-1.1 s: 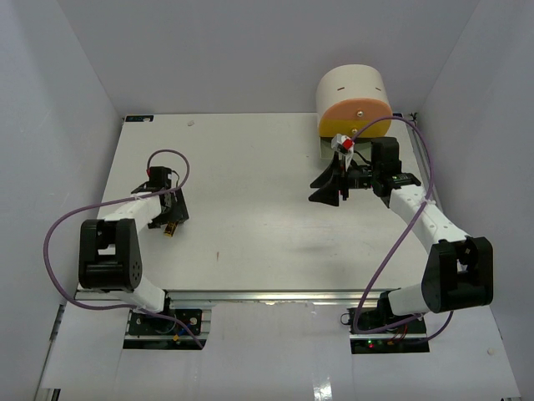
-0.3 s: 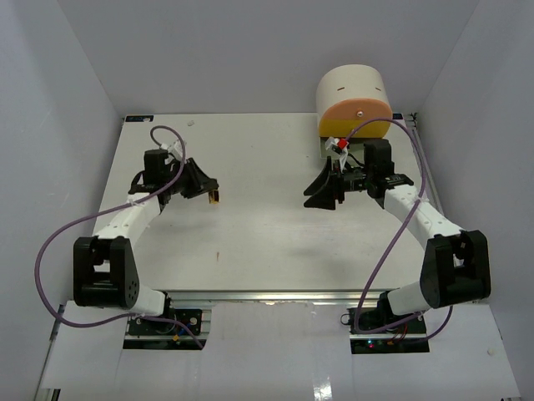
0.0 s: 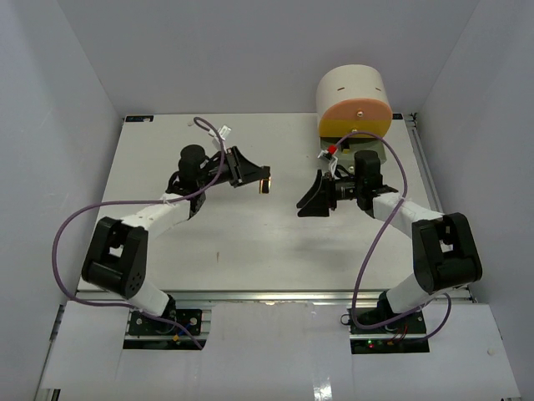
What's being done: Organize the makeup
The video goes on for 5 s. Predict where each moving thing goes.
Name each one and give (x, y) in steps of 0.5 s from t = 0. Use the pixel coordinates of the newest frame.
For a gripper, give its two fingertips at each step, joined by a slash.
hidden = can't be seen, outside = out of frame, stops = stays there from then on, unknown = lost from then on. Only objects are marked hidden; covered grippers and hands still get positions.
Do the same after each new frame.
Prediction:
black and gold lipstick: (264, 180) (303, 186) (310, 187) (314, 191) (316, 190) (325, 176) (344, 137) hidden hidden hidden hidden
robot's left gripper: (267, 173)/(269, 172) (306, 179)/(308, 178) (314, 183)/(315, 182) (319, 188)/(320, 187) (319, 185)/(324, 184) (262, 147)/(275, 148) (220, 182)/(242, 187) (214, 177)/(237, 184) stops
robot's right gripper: (297, 213)/(296, 205) (299, 211)/(295, 202) (304, 204)/(302, 198) (307, 199)/(306, 198) (308, 199)/(307, 198) (315, 181)/(317, 180) (345, 137)/(351, 135) (348, 154)/(364, 144) (339, 166)/(343, 153) (348, 185)/(348, 184) (352, 182)/(354, 167)

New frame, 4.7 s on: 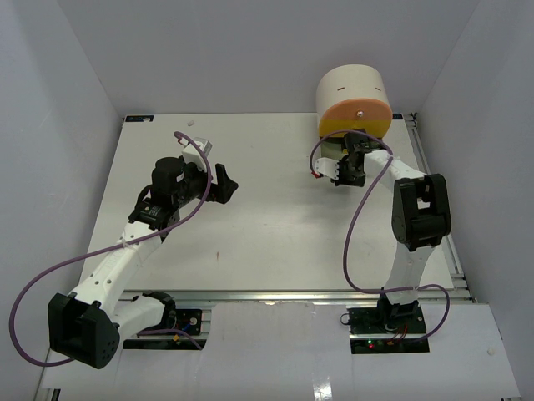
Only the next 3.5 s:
gray-green organizer drawer: (353, 153) (352, 148) (351, 144) (350, 141) stops
robot's left gripper: (213, 177)/(237, 184) (213, 177)/(236, 184) (212, 177)/(236, 184) (213, 178)/(236, 185) (212, 177)/(236, 184) (219, 179)/(240, 190) (212, 189)/(233, 205) (213, 191)/(234, 206)
robot's right gripper: (351, 184)/(351, 182) (353, 179)/(356, 160) (351, 173)/(356, 150) (351, 164)/(357, 142) (349, 166)/(356, 144) (338, 160)/(359, 139) (339, 196)/(362, 182) (352, 202)/(378, 193)

